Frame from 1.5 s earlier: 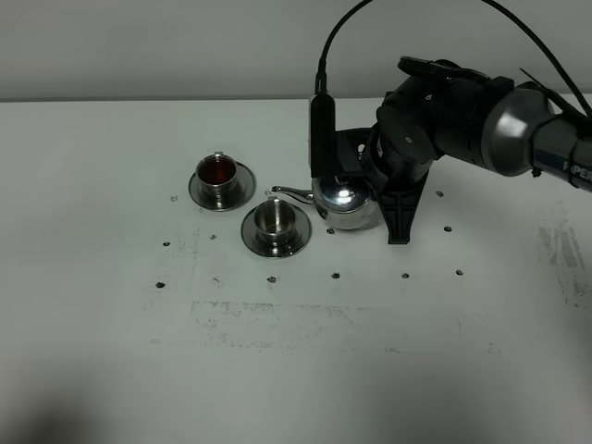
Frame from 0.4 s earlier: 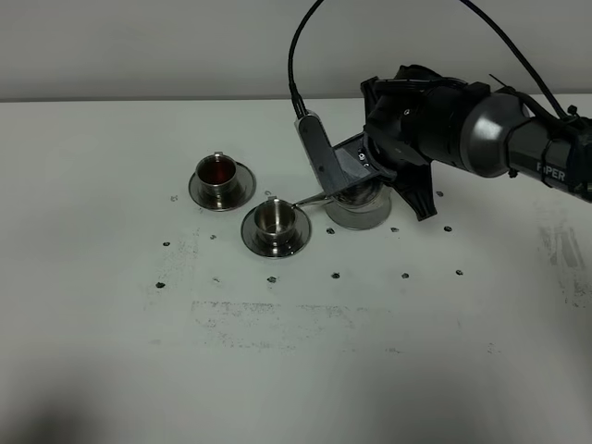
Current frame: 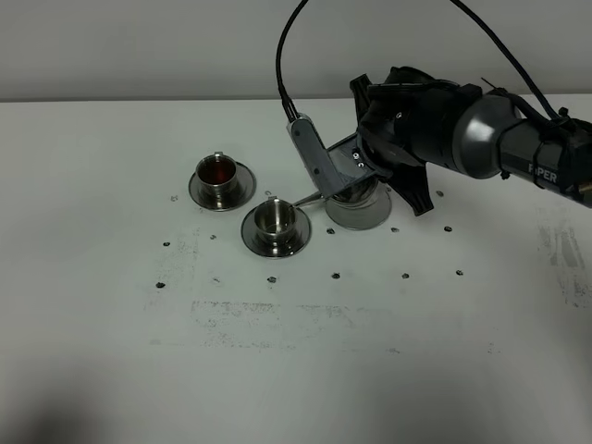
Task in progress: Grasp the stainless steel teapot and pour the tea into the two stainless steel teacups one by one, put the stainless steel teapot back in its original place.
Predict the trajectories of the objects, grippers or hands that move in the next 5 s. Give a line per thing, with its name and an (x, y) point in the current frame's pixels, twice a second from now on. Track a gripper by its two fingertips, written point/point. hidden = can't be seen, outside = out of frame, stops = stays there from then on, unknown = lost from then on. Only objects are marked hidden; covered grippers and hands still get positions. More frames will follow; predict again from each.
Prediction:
stainless steel teapot: (351, 176) (347, 173) (343, 171) (340, 172) (337, 170) (336, 165) (334, 163) (332, 162) stops
black robot gripper: (377, 165)/(376, 154) (372, 160)/(371, 150) (368, 155)/(366, 145) (363, 155)/(361, 146) (358, 153)/(356, 143) (356, 147)/(354, 138) (354, 145)/(351, 136) (351, 143)/(348, 134) stops

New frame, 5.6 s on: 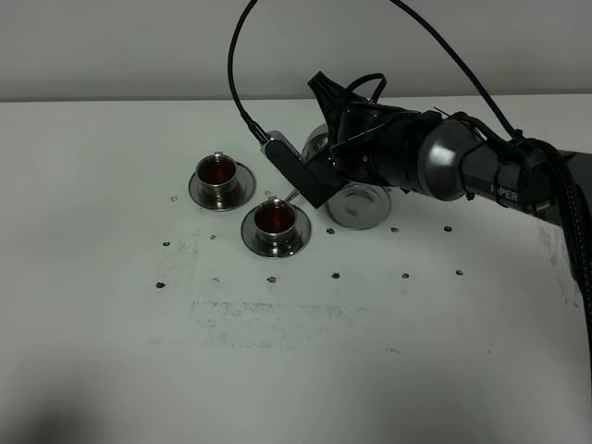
stainless steel teapot: (331, 160) (327, 154) (327, 163) (329, 216) (327, 262) (327, 225) (347, 187) (356, 178) (357, 183) stops
black robot gripper: (351, 142)/(348, 132) (351, 138)/(349, 129) (356, 164)/(358, 154) (352, 236)/(361, 229) (350, 282)/(358, 276) (350, 243)/(359, 236) (366, 203)/(375, 198) (373, 193)/(382, 189) (374, 199)/(383, 195) (373, 201)/(386, 195) (371, 197)/(390, 189)

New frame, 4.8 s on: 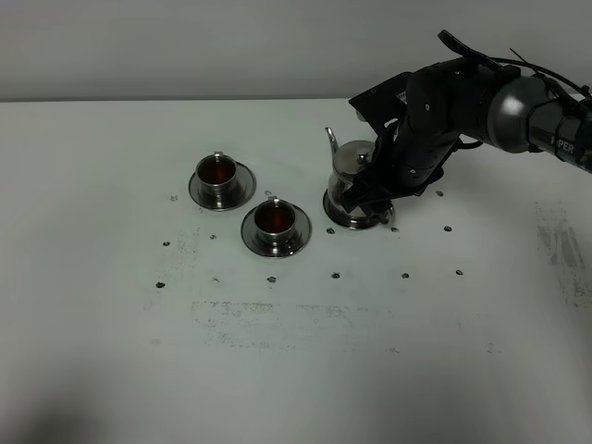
black robot gripper: (369, 202)/(388, 193) (375, 188)/(396, 179) outside outside outside outside outside outside outside outside outside

